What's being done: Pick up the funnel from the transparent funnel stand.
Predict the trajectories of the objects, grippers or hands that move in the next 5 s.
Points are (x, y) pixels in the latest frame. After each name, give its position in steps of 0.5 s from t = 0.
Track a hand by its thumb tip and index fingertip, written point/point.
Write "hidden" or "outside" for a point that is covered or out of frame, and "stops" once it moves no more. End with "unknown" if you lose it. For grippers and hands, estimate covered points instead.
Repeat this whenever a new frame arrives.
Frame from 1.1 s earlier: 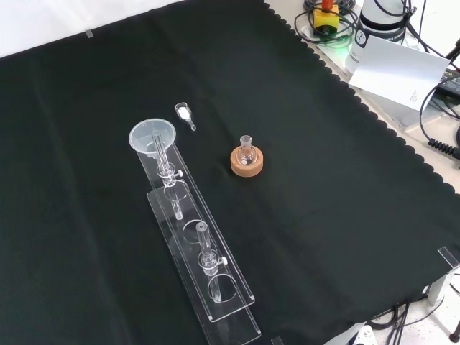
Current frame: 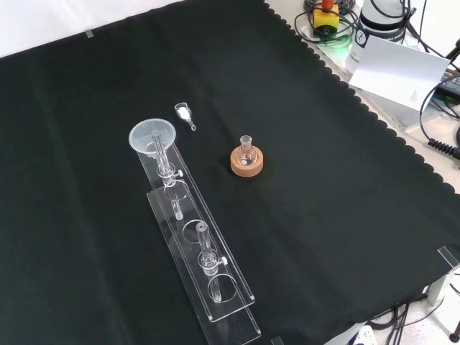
white five-fingered robot hand: outside outside (211, 7)/(149, 0) (197, 27)/(134, 16) (183, 47)/(119, 32) (191, 75)/(123, 72) (192, 99)/(121, 100) (191, 112)/(118, 116) (189, 125)/(115, 133) (190, 133)/(115, 142) (190, 139)/(116, 149)

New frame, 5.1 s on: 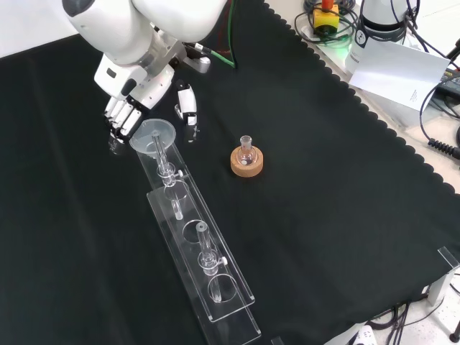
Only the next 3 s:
translucent plastic funnel: (153, 139) (153, 139) (153, 139) (154, 133) (155, 123) (156, 113) (163, 93)
white five-fingered robot hand: (190, 140)/(116, 151) (188, 144)/(114, 154) (185, 144)/(113, 155) (183, 139)/(115, 149) (182, 130)/(116, 136) (181, 121)/(118, 124) (187, 103)/(125, 103)

